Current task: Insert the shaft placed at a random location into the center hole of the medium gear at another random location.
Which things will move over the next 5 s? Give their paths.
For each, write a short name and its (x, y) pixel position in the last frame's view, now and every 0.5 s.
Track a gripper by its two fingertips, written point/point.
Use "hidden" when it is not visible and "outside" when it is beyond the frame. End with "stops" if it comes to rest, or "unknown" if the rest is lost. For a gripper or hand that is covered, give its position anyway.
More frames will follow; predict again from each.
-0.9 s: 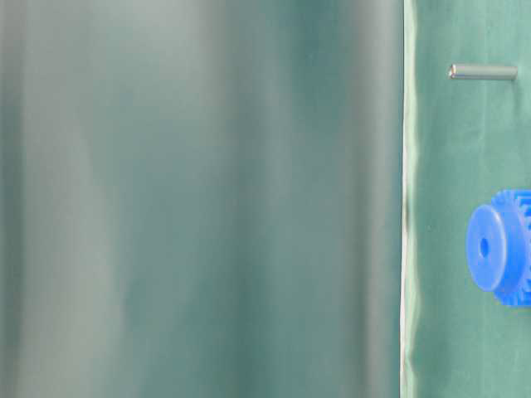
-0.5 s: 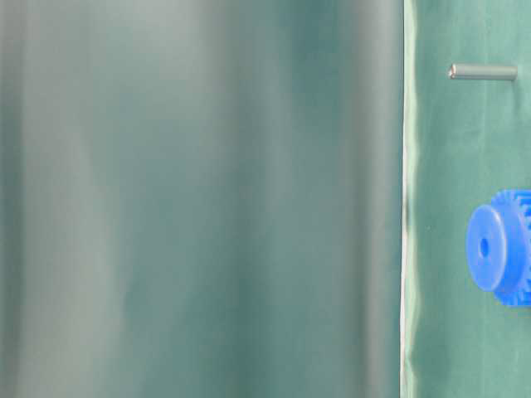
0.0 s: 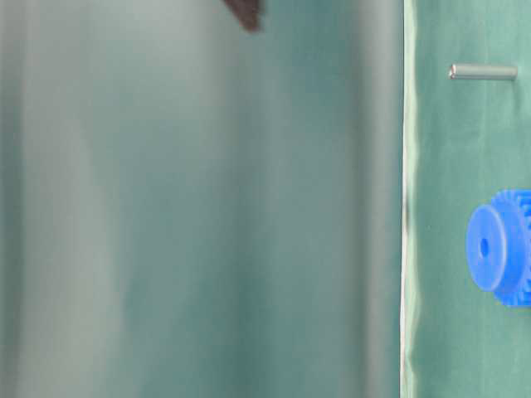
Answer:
silver metal shaft: (484, 72) (484, 72) (484, 72) (484, 72) (482, 73) (426, 83) (399, 82) (401, 142) (402, 203) (407, 243) (439, 244)
black robot gripper: (253, 30)/(248, 23) (387, 64)/(367, 64) (461, 79)/(436, 70) (466, 83)/(448, 77) (462, 83)/(452, 79) (405, 93)/(400, 89) (379, 91)/(375, 87) (380, 152)/(376, 147) (381, 213)/(377, 208) (384, 255)/(381, 249) (415, 257)/(410, 250)

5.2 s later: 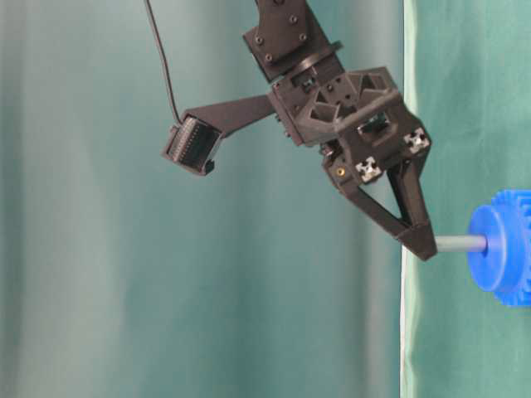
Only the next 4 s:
silver metal shaft: (451, 244) (449, 245) (411, 250) (451, 246) (493, 247) (504, 247) stops
black robot gripper: (426, 257)/(421, 250) (425, 260)/(419, 253) (388, 263)/(384, 256) (427, 260)/(422, 253) (469, 259)/(462, 252) (478, 261)/(470, 255) (486, 268)/(465, 251) (428, 273)/(407, 248) (370, 263)/(358, 240)

